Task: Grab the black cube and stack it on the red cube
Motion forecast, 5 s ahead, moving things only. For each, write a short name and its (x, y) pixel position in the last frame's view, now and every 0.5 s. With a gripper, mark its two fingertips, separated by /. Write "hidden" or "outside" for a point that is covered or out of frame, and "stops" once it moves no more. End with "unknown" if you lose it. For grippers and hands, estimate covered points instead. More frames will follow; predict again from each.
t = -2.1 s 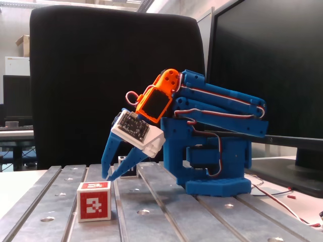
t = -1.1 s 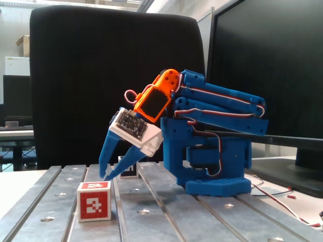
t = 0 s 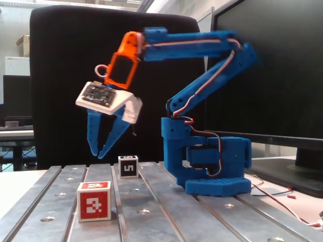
gripper: (87, 156)/(87, 156) (88, 145)/(88, 145) (103, 138)/(103, 138) (121, 141)/(121, 141) (127, 145)/(127, 145) (128, 147)/(124, 143) (127, 154)/(123, 151) (126, 168)/(121, 162) (123, 172)/(118, 165) (124, 173)/(118, 166) (125, 174)/(120, 169)

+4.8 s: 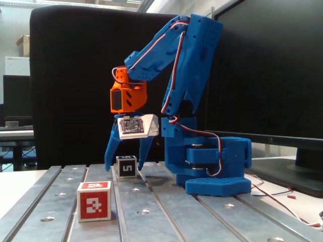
black cube with white markings: (127, 167) (129, 166) (123, 159) (105, 150) (86, 149) (88, 152) (97, 155) (105, 157) (95, 163) (93, 166) (92, 167)
gripper: (124, 173)/(119, 167) (124, 174)/(121, 170) (125, 173)/(121, 169) (108, 156)/(101, 153) (96, 157)/(81, 155) (98, 162)/(77, 160) (106, 166)/(79, 165) (107, 166)/(80, 166) (102, 176)/(75, 178) (98, 169)/(71, 170) (98, 175)/(71, 176)

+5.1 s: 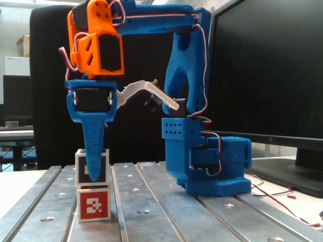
gripper: (98, 175)/(71, 176) (98, 175)/(71, 176) (98, 175)/(71, 176) (100, 177)/(73, 178) (100, 177)/(70, 179) (100, 177)/(61, 178) (94, 155)/(51, 157) (72, 125)/(41, 123) (60, 141)/(56, 136) (53, 156)/(57, 153) (64, 151)/(64, 151)

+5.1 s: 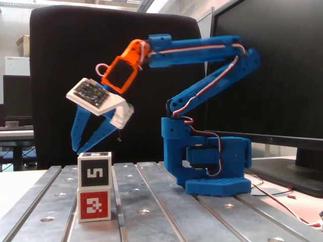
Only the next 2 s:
gripper: (66, 148)/(66, 148) (74, 146)/(74, 146) (80, 152)/(80, 152) (86, 167)/(86, 167) (96, 175)/(96, 175)

